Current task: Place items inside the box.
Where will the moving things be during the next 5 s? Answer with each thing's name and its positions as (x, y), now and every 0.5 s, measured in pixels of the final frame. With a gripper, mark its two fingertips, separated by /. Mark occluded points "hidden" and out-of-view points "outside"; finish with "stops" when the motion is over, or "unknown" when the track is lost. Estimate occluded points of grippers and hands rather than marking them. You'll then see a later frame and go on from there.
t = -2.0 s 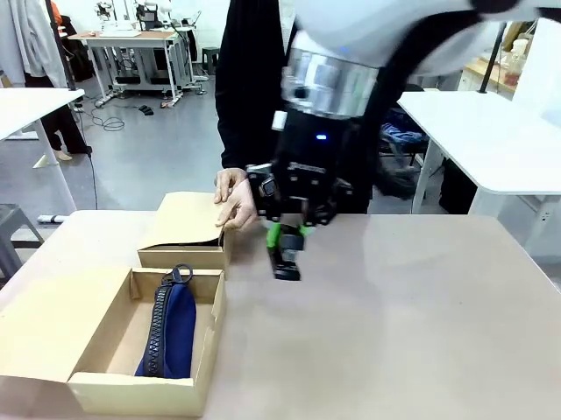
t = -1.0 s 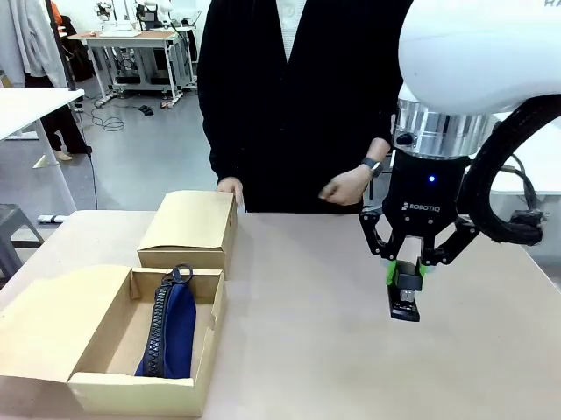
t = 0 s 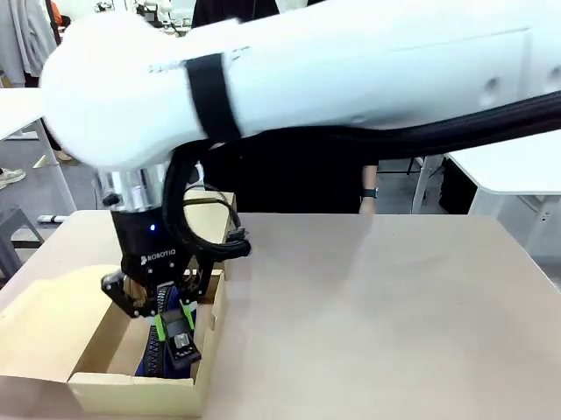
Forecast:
black stapler: (180, 339) (178, 329) (177, 333) (194, 348) (202, 358) stops
robot's right gripper: (168, 313)/(146, 319) (168, 310)/(146, 316) (159, 309)/(140, 310) (194, 303)/(141, 303) (197, 299)/(148, 298) (264, 295)/(208, 291) (386, 317)/(337, 293) (440, 268)/(414, 224) (494, 305)/(469, 264) (495, 301)/(471, 260) (495, 300)/(471, 259)

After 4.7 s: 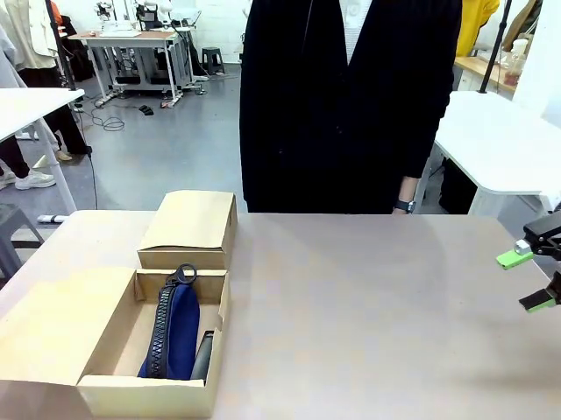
robot's left gripper: outside outside outside outside/(28, 189) outside/(25, 203) outside/(25, 203) outside/(24, 207) outside/(7, 247) outside outside outside

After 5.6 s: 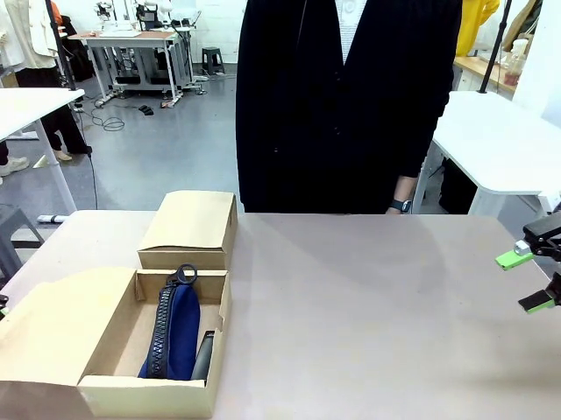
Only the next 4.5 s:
cardboard box with hinged lid: (124, 340) (123, 339) (121, 332) (123, 324) (135, 320) (158, 332) (159, 338) stops
robot's left gripper: outside outside/(28, 323) (15, 342)/(48, 303) (1, 291)/(31, 246) (6, 276)/(43, 225) (101, 291)/(135, 247) (136, 327)/(167, 287) (126, 307)/(155, 270) (4, 246)/(38, 237) outside/(8, 278)

